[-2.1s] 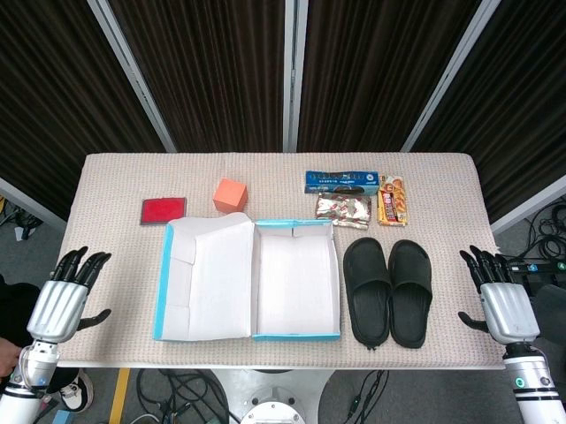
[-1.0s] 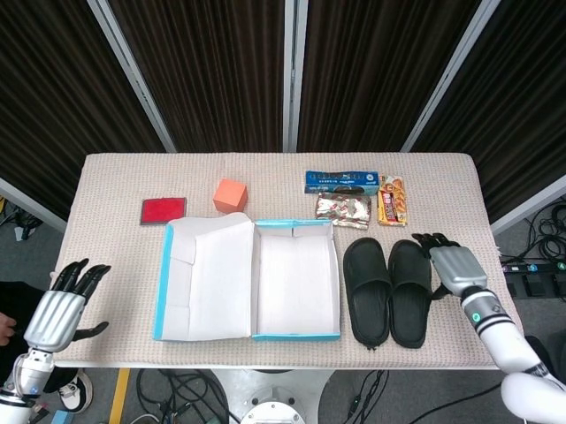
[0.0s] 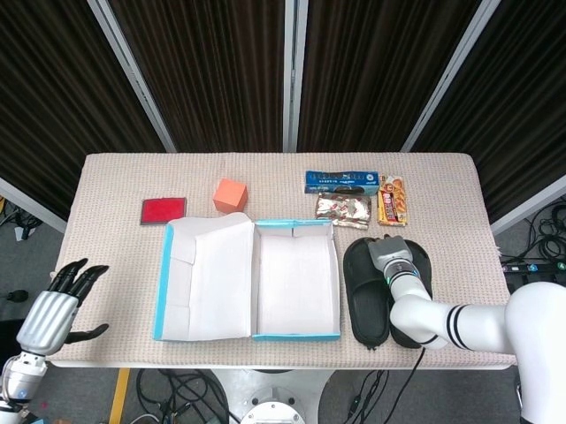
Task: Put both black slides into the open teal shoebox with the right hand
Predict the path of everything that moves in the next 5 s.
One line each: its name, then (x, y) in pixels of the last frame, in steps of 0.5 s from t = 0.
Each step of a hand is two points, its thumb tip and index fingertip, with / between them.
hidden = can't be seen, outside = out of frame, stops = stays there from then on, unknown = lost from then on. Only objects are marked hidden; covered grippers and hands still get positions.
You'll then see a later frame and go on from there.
black slide sandal: (367, 292) (367, 292) (367, 292) (368, 289) (371, 275) (360, 257) (325, 250) (278, 264) (274, 268) (267, 269) (266, 272)
left robot hand: (108, 325)/(109, 267) (103, 327)/(102, 267) (102, 326)/(99, 267) (104, 325)/(101, 265) (110, 322)/(107, 264) (111, 322)/(110, 264) (108, 321)/(106, 263) (103, 317)/(98, 259) (94, 319)/(87, 259) stops
right robot hand: (378, 282)/(368, 241) (372, 283)/(361, 243) (371, 282)/(363, 249) (372, 278)/(366, 248) (377, 265)/(369, 233) (373, 252)/(362, 210) (347, 253)/(337, 197) (299, 265)/(290, 217) (295, 268)/(285, 222) (288, 267)/(277, 223) (286, 270)/(276, 228)

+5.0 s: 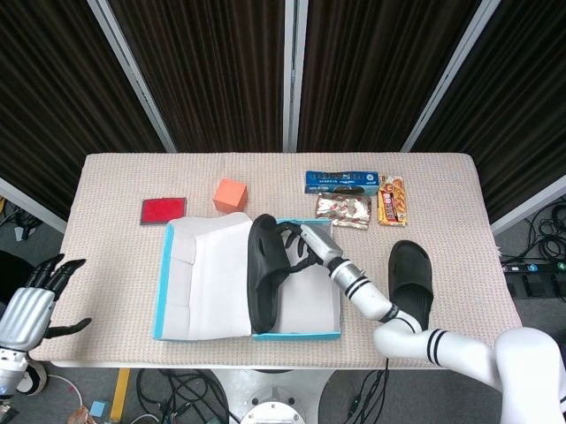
black slide sandal: (266, 272) (271, 274) (274, 271) (277, 271) (278, 271) (276, 276) (274, 281) stops
left robot hand: (90, 319)/(85, 261) (93, 318)/(87, 260) (92, 320)/(86, 261) (89, 321)/(84, 262) (88, 322)/(83, 263) (90, 320)/(84, 263) (92, 320)/(86, 261) (97, 318)/(93, 259) (103, 316)/(100, 257) (106, 318)/(104, 259) (105, 321)/(103, 262)
right robot hand: (286, 270)/(276, 228) (290, 275)/(279, 233) (292, 271)/(277, 231) (293, 271)/(277, 231) (294, 271)/(278, 231) (295, 276)/(277, 234) (296, 281)/(270, 230) (326, 273)/(305, 215) (388, 268)/(370, 214) (414, 284)/(397, 232) (418, 289)/(402, 240)

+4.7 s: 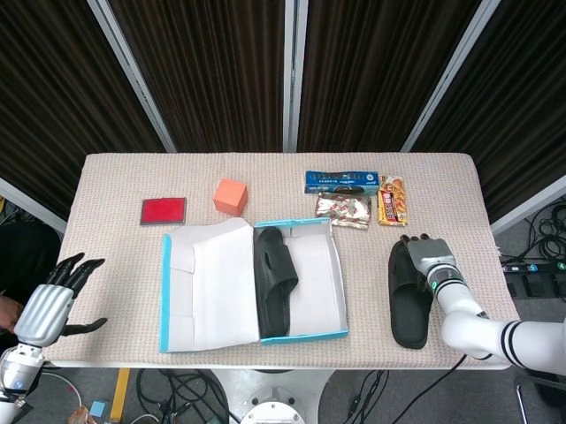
black slide sandal: (410, 293) (410, 293) (410, 293) (411, 295) (411, 296) (415, 289) (417, 271) (391, 259) (349, 261) (321, 267) (316, 273)
right robot hand: (418, 289)/(402, 238) (417, 289)/(402, 242) (414, 287)/(401, 246) (413, 286)/(403, 250) (412, 286)/(405, 253) (416, 279)/(408, 245) (425, 263)/(414, 224) (407, 255)/(397, 210) (367, 257)/(356, 212) (340, 261)/(326, 220) (337, 265)/(320, 226)

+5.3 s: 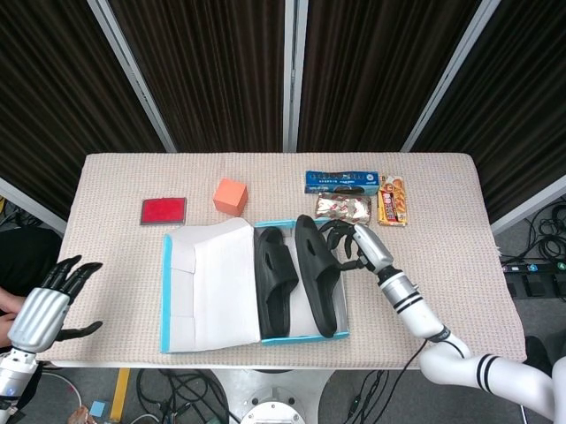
right robot hand: (338, 267)/(320, 229) (336, 269)/(325, 244) (336, 271)/(325, 241) (325, 277)/(316, 233) (311, 286)/(297, 236) (306, 305)/(288, 259) (310, 312)/(288, 264) (282, 296)/(267, 247) (275, 305)/(258, 255) (281, 299)/(264, 246) (368, 298)/(355, 241)

